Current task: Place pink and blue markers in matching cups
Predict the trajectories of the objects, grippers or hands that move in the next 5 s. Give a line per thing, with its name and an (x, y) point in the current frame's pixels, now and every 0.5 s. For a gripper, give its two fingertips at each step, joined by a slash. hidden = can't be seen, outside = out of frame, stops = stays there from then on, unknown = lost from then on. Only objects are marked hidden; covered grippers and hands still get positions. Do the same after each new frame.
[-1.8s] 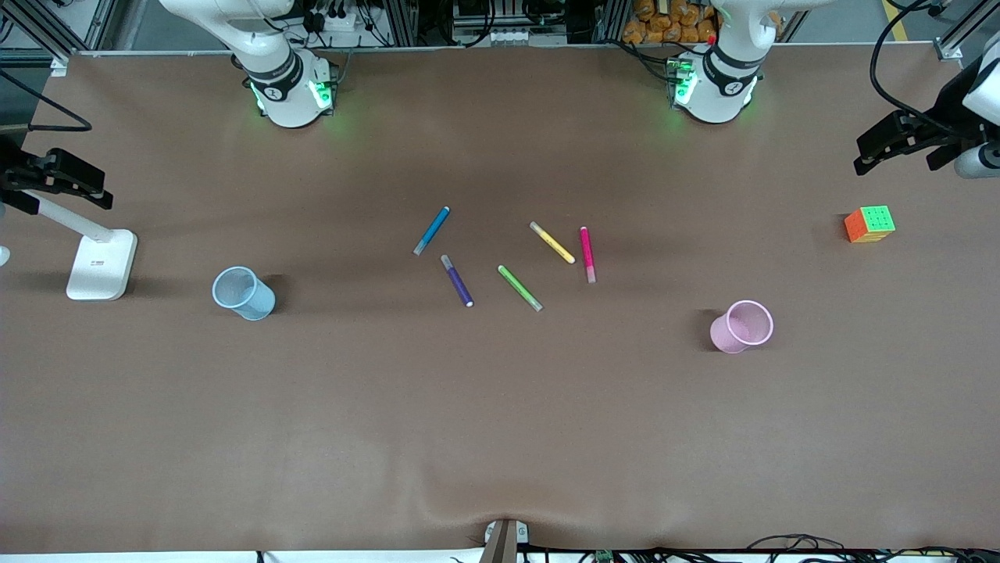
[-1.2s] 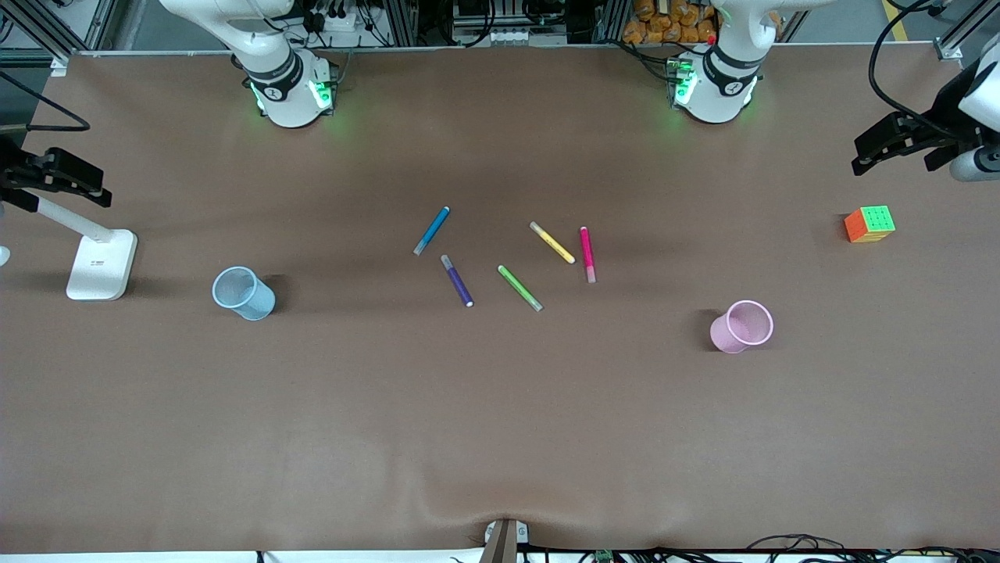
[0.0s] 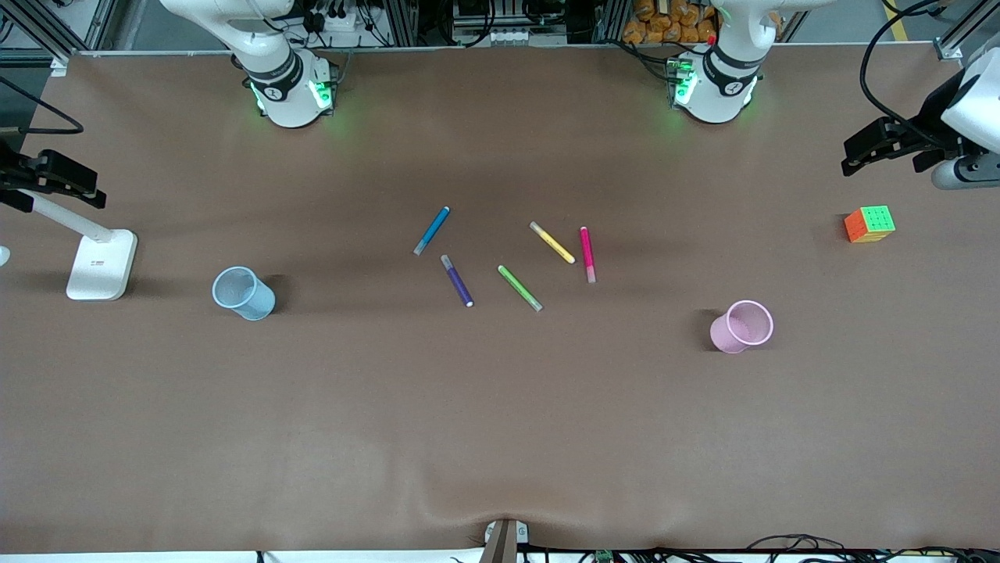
robot's left gripper: (847, 175)/(913, 171) (841, 175)/(906, 171) (839, 178)/(904, 174) (818, 192)/(881, 190) (751, 215)/(808, 213) (679, 245)/(731, 241) (612, 269)/(658, 260) (586, 278)/(626, 266) (581, 277)/(611, 268) (578, 281)/(602, 273) (581, 279)/(600, 273)
robot's right gripper: (35, 206)/(102, 202) (34, 206)/(102, 202) (33, 205)/(100, 201) (33, 205)/(101, 202) (33, 205)/(100, 202) (32, 205)/(100, 202) (49, 221)/(114, 218) (106, 269)/(161, 265) (172, 236)/(223, 248) (271, 211)/(312, 236) (325, 206)/(359, 234)

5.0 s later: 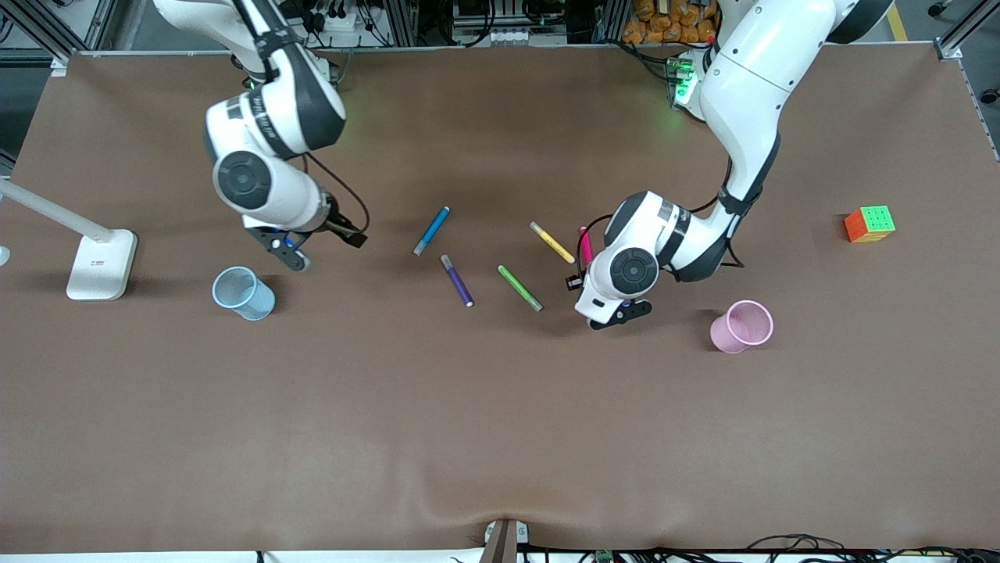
blue marker: (433, 230) (433, 230) (433, 230) (433, 230) (433, 232) (405, 226) (347, 225) (274, 254) (216, 303) (216, 320) (229, 314)
pink marker: (587, 255) (587, 255) (587, 255) (586, 255) (588, 256) (604, 254) (641, 258) (692, 274) (732, 290) (772, 303) hidden
robot's left gripper: (581, 279)/(600, 273) (581, 278)/(599, 272) (583, 276)/(598, 272) (585, 276)/(596, 272) (587, 275)/(594, 273) (598, 271)/(606, 269) (648, 284)/(656, 281) (705, 302)/(713, 299) (744, 318)/(753, 315) (791, 331)/(801, 327) (806, 347)/(815, 341)
robot's right gripper: (326, 206)/(360, 234) (371, 212)/(399, 238) (397, 219)/(419, 240) (408, 230)/(425, 245) (418, 235)/(429, 245) (408, 232)/(413, 237) (330, 231)/(336, 236) (260, 268)/(269, 270) (207, 320)/(217, 320) (207, 336)/(216, 335) (218, 327)/(227, 327)

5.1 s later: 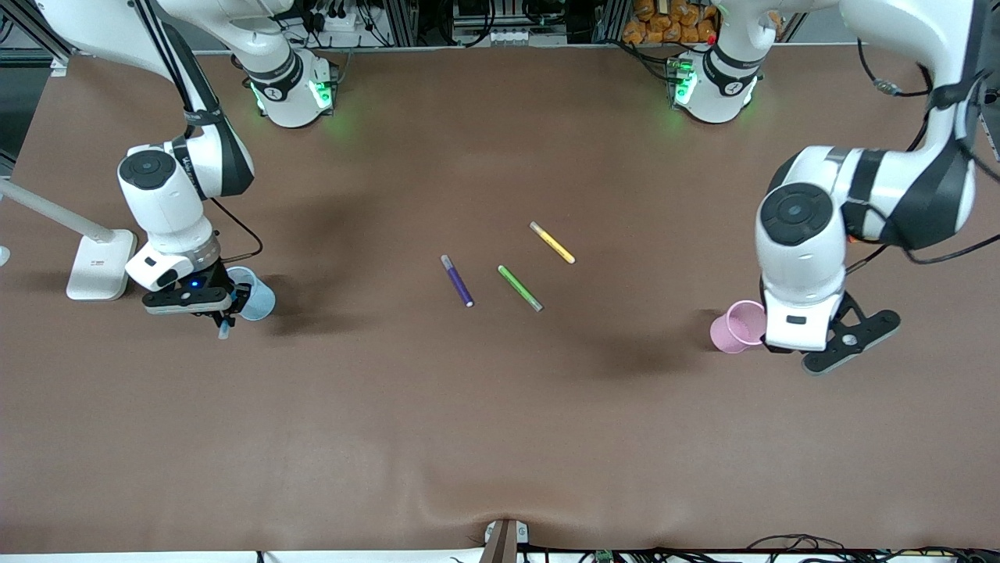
blue marker: (231, 313) (237, 307) (239, 302) stops
robot's left gripper: (804, 350)/(812, 344) (779, 360)/(786, 354) (785, 355)/(792, 349) (782, 348)/(788, 341) (770, 348)/(781, 337) (754, 359)/(786, 323) (759, 353)/(800, 319) (775, 327)/(823, 296) (790, 294)/(846, 272) (800, 257)/(862, 241) (851, 206)/(918, 200)
robot's right gripper: (220, 326)/(229, 325) (226, 320)/(235, 319) (211, 318)/(240, 316) (175, 325)/(225, 327) (176, 314)/(228, 323) (159, 325)/(211, 336) (124, 309)/(184, 308) (54, 218)/(123, 207) (64, 185)/(130, 173) (67, 188)/(135, 176) (67, 197)/(135, 186)

